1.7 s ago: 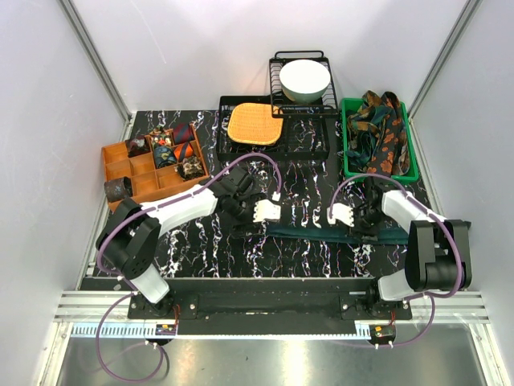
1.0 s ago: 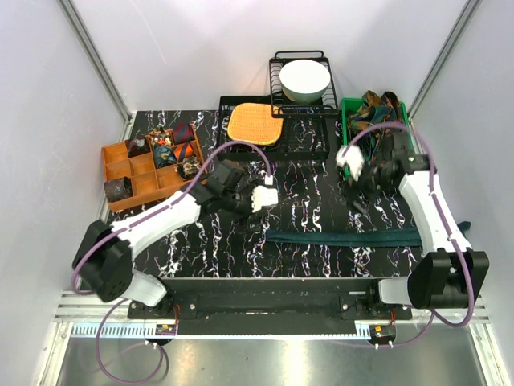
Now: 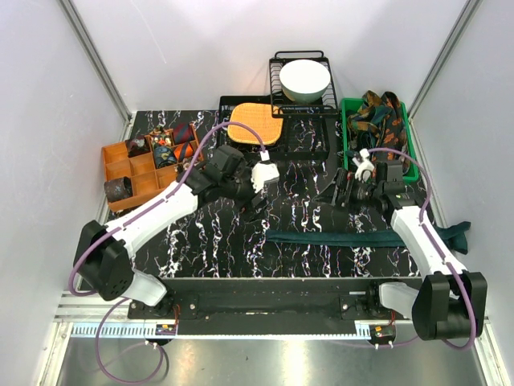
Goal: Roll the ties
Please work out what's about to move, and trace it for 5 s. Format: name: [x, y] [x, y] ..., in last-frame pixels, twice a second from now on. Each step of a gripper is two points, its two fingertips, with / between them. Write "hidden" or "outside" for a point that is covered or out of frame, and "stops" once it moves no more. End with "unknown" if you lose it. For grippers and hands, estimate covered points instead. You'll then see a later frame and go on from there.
left gripper: [252, 220]/[263, 204] [250, 237]/[260, 222] [251, 246]/[259, 231] [253, 249]/[260, 233] [256, 248]/[262, 233] [261, 246]/[266, 232] [263, 244]/[268, 232] [267, 240]/[271, 232] [272, 236]/[276, 229] [282, 238]/[286, 230] [284, 238]/[288, 231]
right gripper: [333, 207]/[314, 199] [317, 223]/[299, 215] [308, 232]/[291, 224] [303, 235]/[287, 229] [298, 235]/[291, 233] [294, 238]/[289, 236] stops

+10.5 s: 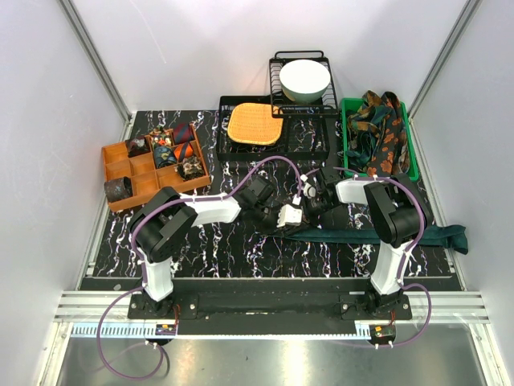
left gripper: [283, 237]/[288, 230] [276, 240]/[284, 229] [268, 237]/[274, 228] [271, 236]/[275, 228] [279, 236]/[283, 228] [280, 238]/[285, 228] [278, 238]/[283, 228] [276, 237]/[281, 227] [280, 236]/[284, 227] stops

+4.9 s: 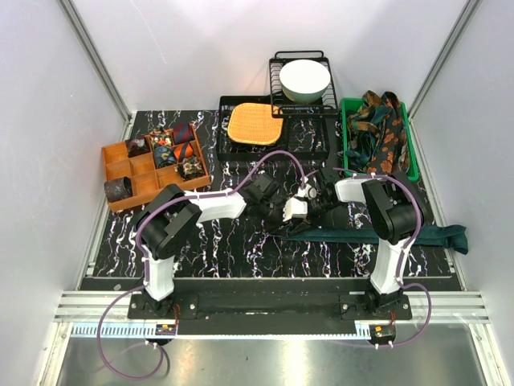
right gripper: [292, 234]/[288, 232] [292, 234]/[288, 231] [292, 234]/[288, 230] [293, 234]/[289, 230] [293, 235]/[289, 231] [295, 234]/[290, 231] [305, 229]/[298, 225] [316, 220]/[308, 215] [328, 222]/[318, 218] [341, 237]/[325, 228] [343, 239]/[328, 228]

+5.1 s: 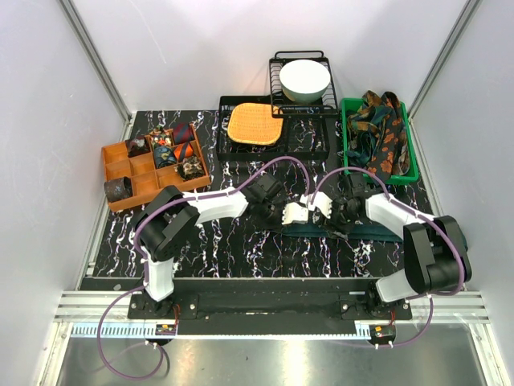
left gripper: [282, 232]/[287, 226] [282, 232]/[287, 226] [282, 232]/[287, 225] [282, 232]/[287, 225] [282, 232]/[287, 225] [281, 232]/[286, 225] [277, 232]/[283, 224] stops
right gripper: [343, 239]/[328, 228] [340, 240]/[328, 229] [338, 235]/[327, 225] [337, 211]/[323, 207] [323, 216]/[312, 211] [309, 225]/[301, 218] [302, 226]/[296, 221] [295, 227]/[291, 223] [291, 228]/[287, 225] stops

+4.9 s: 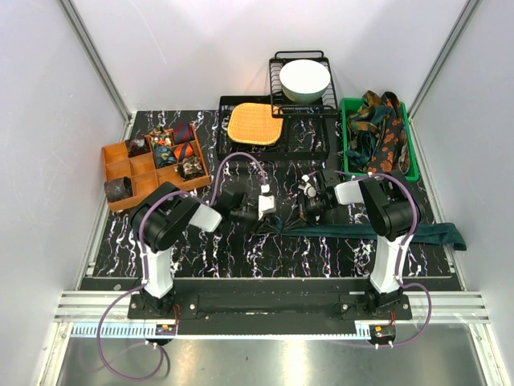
right gripper: [288, 229]/[284, 227] [296, 228]/[291, 223] [301, 226]/[295, 221] [302, 226]/[296, 221] [299, 228]/[293, 224] [295, 230]/[291, 227] stops

